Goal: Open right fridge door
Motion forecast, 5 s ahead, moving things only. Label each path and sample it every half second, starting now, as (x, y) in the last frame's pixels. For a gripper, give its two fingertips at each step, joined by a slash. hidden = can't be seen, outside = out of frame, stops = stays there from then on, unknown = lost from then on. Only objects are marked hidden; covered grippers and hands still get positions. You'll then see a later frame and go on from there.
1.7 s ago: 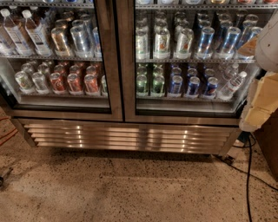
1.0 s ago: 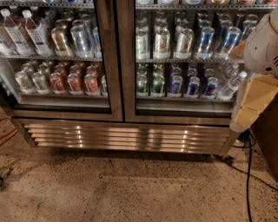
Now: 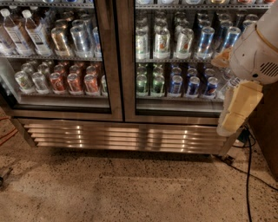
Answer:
robot gripper: (212, 62)/(222, 133) (207, 65)/(222, 131) (198, 68)/(216, 133) (188, 72)/(207, 137) (185, 73)/(204, 138) (184, 76)/(210, 138) (185, 77)/(209, 138) (187, 76)/(206, 137) (189, 76)/(202, 137) (188, 76)/(201, 136) (183, 77)/(201, 136)

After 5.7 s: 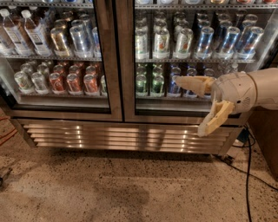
steel-framed glass fridge door: (195, 59) (195, 59) (195, 59) (195, 59) (201, 64) (209, 71) (217, 78) (218, 86) (219, 88) stops
robot gripper: (176, 81)/(200, 134) (179, 79)/(198, 135) (181, 76)/(196, 136) (180, 71)/(196, 134) (180, 68)/(196, 133) (180, 66)/(196, 132) (180, 64)/(196, 132) (179, 63)/(195, 131) (179, 63)/(195, 131) (180, 52)/(194, 121) (183, 47)/(192, 118)

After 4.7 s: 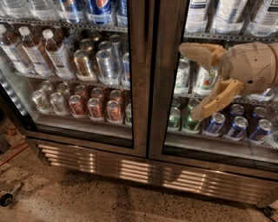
steel-framed glass fridge door: (219, 88) (219, 88) (219, 88) (228, 94) (237, 99) (237, 99) (237, 99) (237, 99) (234, 92) (215, 85) (195, 78)
robot gripper: (180, 48)/(194, 118) (184, 46)/(191, 115) (185, 42)/(190, 108) (190, 39)/(191, 100) (195, 35)/(192, 91) (195, 35)/(185, 76) (194, 35)/(178, 61) (194, 35)/(180, 56) (189, 35)/(178, 55) (179, 49)/(176, 57) (175, 54)/(175, 58)

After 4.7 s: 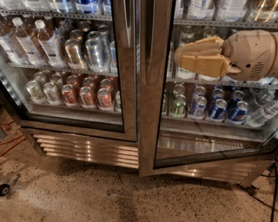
steel-framed glass fridge door: (209, 82) (188, 75) (182, 73) (182, 73) (182, 73) (183, 74) (182, 74) (184, 71) (184, 67) (185, 63) (142, 62)
robot gripper: (175, 54)/(176, 58) (175, 53)/(175, 58) (172, 62)/(173, 67) (169, 74)/(170, 78) (168, 84)/(169, 88) (167, 93)/(168, 97) (167, 108)/(168, 113) (170, 130)/(170, 135) (171, 137)/(171, 142) stops

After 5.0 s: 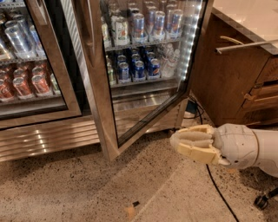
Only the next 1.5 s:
steel-framed glass fridge door: (142, 62) (178, 64) (214, 67) (238, 69)

